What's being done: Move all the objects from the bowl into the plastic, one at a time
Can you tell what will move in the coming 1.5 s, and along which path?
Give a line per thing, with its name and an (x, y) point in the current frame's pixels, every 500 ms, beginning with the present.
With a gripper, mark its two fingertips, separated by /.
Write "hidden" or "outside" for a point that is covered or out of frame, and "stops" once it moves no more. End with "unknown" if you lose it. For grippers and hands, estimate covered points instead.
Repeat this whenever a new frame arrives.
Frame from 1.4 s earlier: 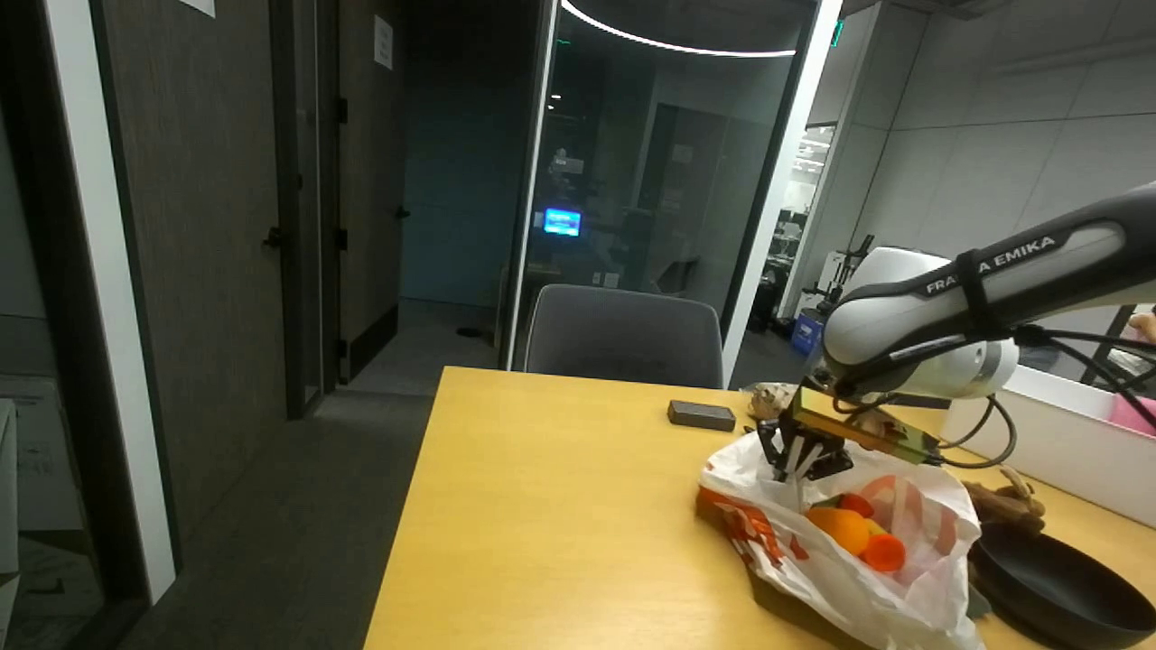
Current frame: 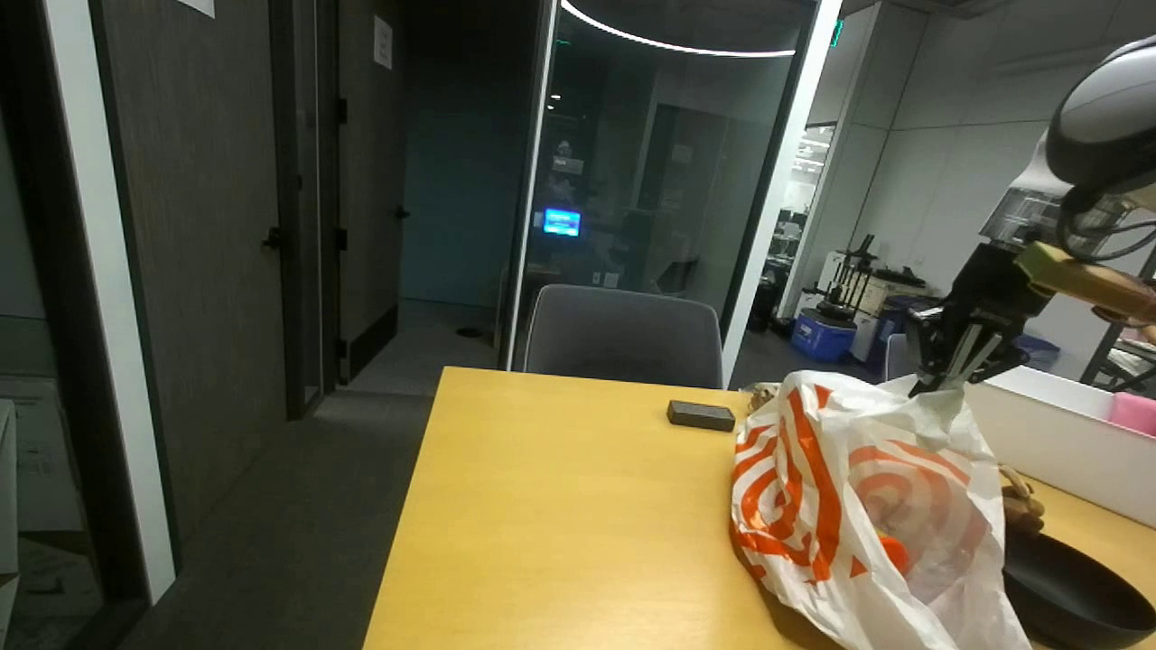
gripper: (920, 404)/(920, 404) (924, 429)/(904, 423) (1007, 416)/(944, 397) (1084, 427)/(1004, 402)

